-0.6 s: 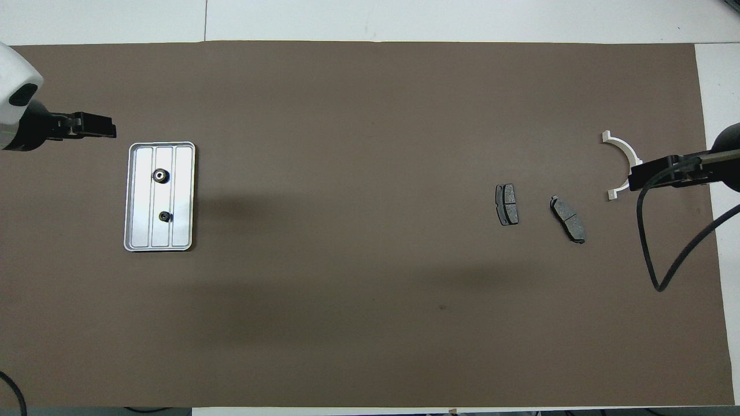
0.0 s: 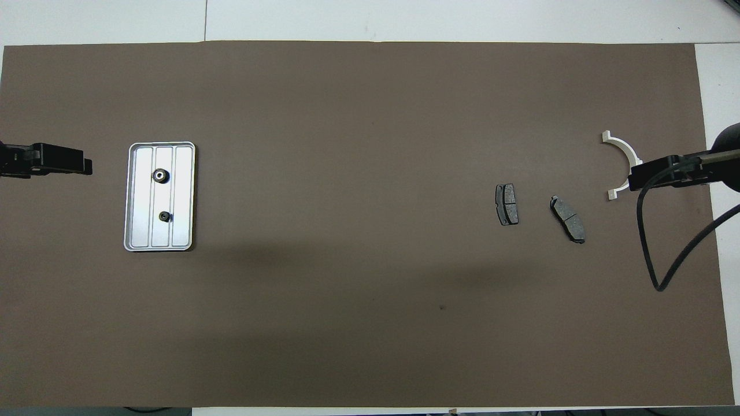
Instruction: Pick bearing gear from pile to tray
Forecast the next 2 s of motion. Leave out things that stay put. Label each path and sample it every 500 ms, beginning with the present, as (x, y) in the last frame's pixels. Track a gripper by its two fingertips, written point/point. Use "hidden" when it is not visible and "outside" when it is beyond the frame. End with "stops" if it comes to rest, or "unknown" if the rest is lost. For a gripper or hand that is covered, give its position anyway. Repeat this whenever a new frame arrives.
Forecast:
robot's left gripper: (83, 166)/(24, 170) (87, 178)/(26, 181) (91, 187)/(26, 186) (86, 184)/(20, 183) (85, 182)/(19, 181)

